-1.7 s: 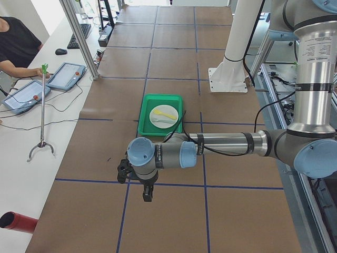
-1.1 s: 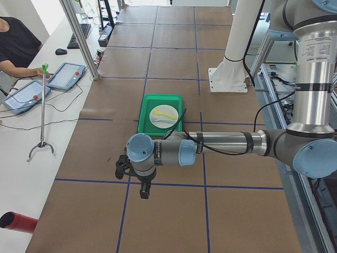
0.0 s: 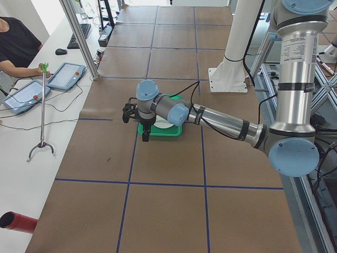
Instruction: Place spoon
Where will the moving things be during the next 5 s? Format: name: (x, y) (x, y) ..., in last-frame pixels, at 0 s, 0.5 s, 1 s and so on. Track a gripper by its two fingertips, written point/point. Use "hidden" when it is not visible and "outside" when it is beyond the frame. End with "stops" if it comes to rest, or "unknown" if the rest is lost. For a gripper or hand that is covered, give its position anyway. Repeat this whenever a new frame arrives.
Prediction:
yellow plastic spoon: hidden hidden (165, 114) (165, 114) (165, 114) (165, 114) (165, 114) (164, 114) (164, 113) (164, 110) (163, 106)
robot's left gripper: (147, 138)/(149, 123) (152, 118)/(153, 105) (157, 112)/(158, 101) (162, 113)/(162, 105) (162, 116)/(163, 108) (162, 117)/(163, 110) (163, 117)/(164, 110) (164, 117)/(165, 111) (164, 115)/(164, 113) (164, 114)/(164, 112) (163, 109)/(164, 107)

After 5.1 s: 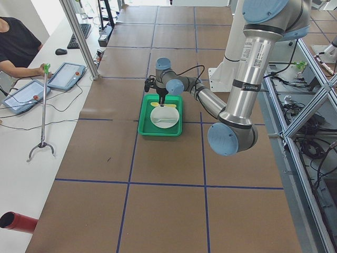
yellow plastic spoon: (163, 105) (162, 101) (160, 98) (162, 100) (163, 102) (164, 102) (164, 102) (164, 102) (164, 102) hidden hidden
robot's left gripper: (163, 107)/(163, 105) (160, 99)/(160, 97) (160, 99)/(160, 98) (162, 103)/(162, 101) (164, 104)/(164, 102) (164, 104)/(164, 102) (163, 103)/(164, 99) (158, 95)/(159, 89) (140, 92)/(143, 80) (123, 106)/(130, 94) (127, 154)/(136, 139)

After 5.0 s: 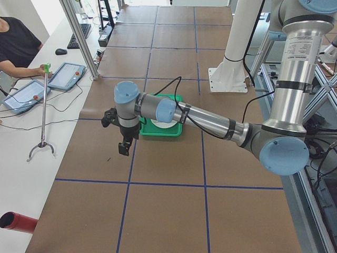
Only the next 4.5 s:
robot's left gripper: (127, 154)/(136, 139) (144, 189)/(152, 171) (145, 195)/(153, 177) (147, 188)/(152, 170) stops

